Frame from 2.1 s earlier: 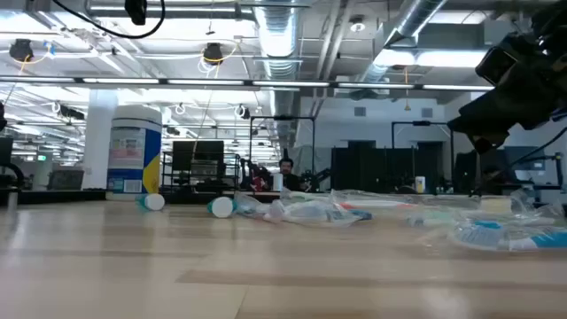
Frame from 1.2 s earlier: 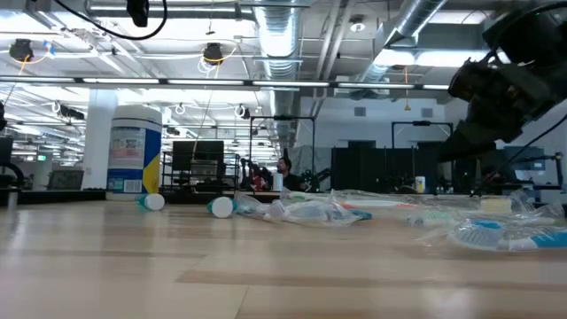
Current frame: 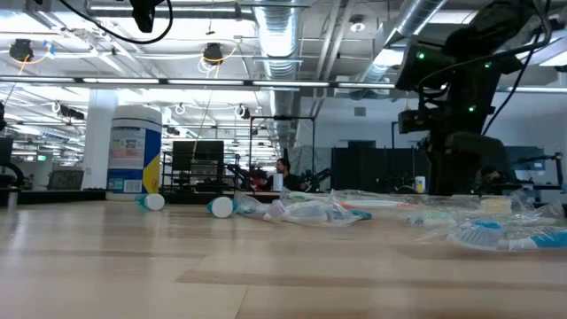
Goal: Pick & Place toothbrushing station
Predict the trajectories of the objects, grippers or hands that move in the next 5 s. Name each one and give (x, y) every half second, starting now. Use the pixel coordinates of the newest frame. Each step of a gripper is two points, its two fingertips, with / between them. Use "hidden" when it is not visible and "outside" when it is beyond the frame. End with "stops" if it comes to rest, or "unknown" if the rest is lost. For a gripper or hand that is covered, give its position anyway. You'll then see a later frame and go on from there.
blue toothbrush in clear wrapper: (403, 199) (403, 199) (401, 196) (399, 191) (361, 120) (330, 57) (329, 36) (328, 33) stops
robot's left gripper: outside outside outside outside outside outside (260, 7)/outside (278, 16)/outside (293, 15)/outside (308, 8)/outside (309, 4)/outside
robot's right gripper: (438, 204)/(432, 200) (444, 219)/(437, 214) (437, 213)/(437, 213) (429, 194)/(429, 194) (385, 133)/(385, 133) (345, 65)/(345, 65) (338, 44)/(338, 44) (338, 44)/(338, 44) (337, 37)/(337, 37) stops

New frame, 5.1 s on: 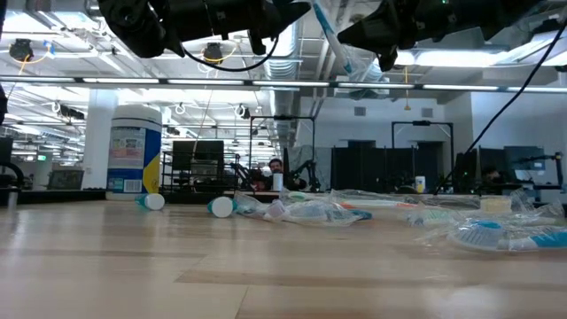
blue toothbrush in clear wrapper: (329, 31) (328, 32) (327, 32) (316, 37) (289, 46) (262, 55) (244, 66) (237, 78) (217, 87) (199, 97) (186, 107)
robot's left gripper: (309, 4)/outside outside outside outside (262, 4)/(262, 4) (247, 27)/(247, 27) (242, 48)/(242, 48) (231, 52)/(231, 52) (216, 69)/(216, 69) (202, 75)/(202, 75) (187, 80)/(187, 80)
robot's right gripper: (337, 38)/(337, 38) (338, 39)/(338, 39) (338, 40)/(338, 40) (338, 36)/(337, 45) (338, 34)/(336, 48) (338, 35)/(336, 47) (337, 41)/(336, 51) (336, 50)/(336, 58) (336, 58)/(336, 65) (332, 69)/(333, 75) (324, 83)/(326, 88)

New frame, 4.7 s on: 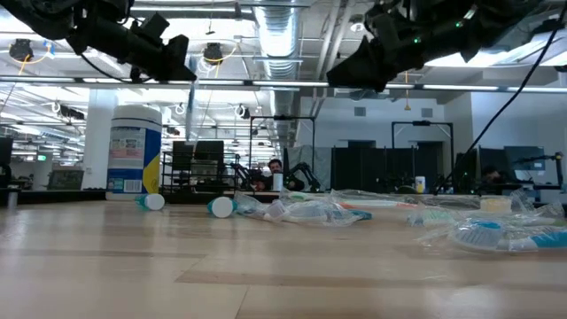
blue toothbrush in clear wrapper: (191, 101) (182, 111) (184, 108) (189, 124) (190, 137) (187, 145) (185, 150) stops
robot's left gripper: (193, 78)/(193, 78) (186, 89)/(186, 89) (188, 85)/(188, 85) (196, 102)/(197, 102) (197, 117)/(198, 117) (188, 128)/(188, 128) (186, 129)/(188, 129) (186, 129)/(188, 129) (186, 128)/(188, 128) (181, 122)/(188, 121) (176, 105)/(186, 104)

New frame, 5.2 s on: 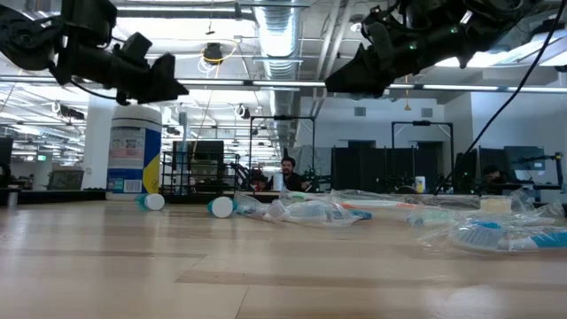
green toothbrush in clear wrapper: (347, 198) (347, 198) (347, 198) (347, 198) (346, 197) (345, 197) (335, 192) (314, 156) (290, 104) (267, 51) (257, 27)
robot's left gripper: (179, 95)/(189, 91) (198, 61)/(202, 51) (207, 56)/(208, 43) (216, 69)/(218, 57) (217, 68)/(218, 56) (217, 68)/(218, 56) (217, 68)/(218, 56) (217, 68)/(218, 56) (217, 64)/(218, 52) (217, 41)/(217, 26) (243, 28)/(244, 14)
robot's right gripper: (324, 85)/(326, 90) (334, 118)/(336, 122) (363, 175)/(363, 175) (376, 187)/(374, 186) (381, 213)/(379, 210) (380, 213)/(380, 212) (374, 207)/(374, 207) (336, 169)/(336, 169) (297, 97)/(297, 97) (281, 61)/(281, 62) (279, 54)/(279, 55)

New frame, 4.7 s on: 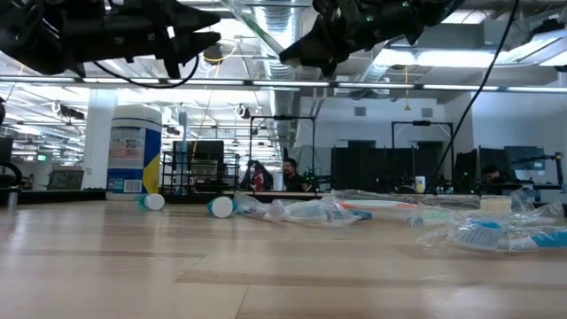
green toothbrush in clear wrapper: (258, 30) (256, 25) (256, 22) (255, 19) (251, 21) (247, 23) (243, 25) (216, 54) (199, 74) (190, 88) (182, 103)
robot's left gripper: (221, 34)/(220, 18) (256, 28)/(258, 15) (259, 13)/outside (257, 5)/outside outside outside (241, 4)/(240, 2) (220, 48)/(221, 47) (207, 79)/(208, 79) (196, 92)/(197, 91) (187, 99)/(188, 99)
robot's right gripper: (280, 58)/(280, 58) (278, 51)/(278, 52) (278, 51)/(278, 52) (277, 48)/(277, 50) (277, 47)/(277, 49) (278, 47)/(277, 52) (279, 50)/(279, 60) (282, 53)/(281, 64) (280, 70)/(280, 80) (273, 87)/(273, 95) (271, 88)/(271, 95)

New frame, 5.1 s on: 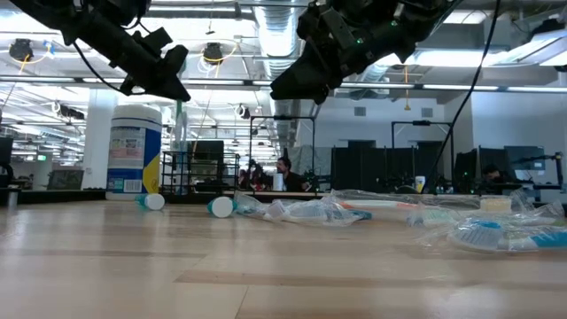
green toothbrush in clear wrapper: (180, 105) (178, 112) (180, 124) (182, 134) (180, 145) (178, 150) stops
robot's left gripper: (186, 99)/(187, 99) (185, 105)/(186, 105) (187, 117)/(188, 116) (189, 128)/(190, 128) (188, 137)/(189, 137) (186, 142)/(188, 142) (185, 142)/(189, 142) (186, 135)/(190, 134) (186, 125)/(189, 124) (181, 129)/(185, 128) (178, 129)/(188, 127)

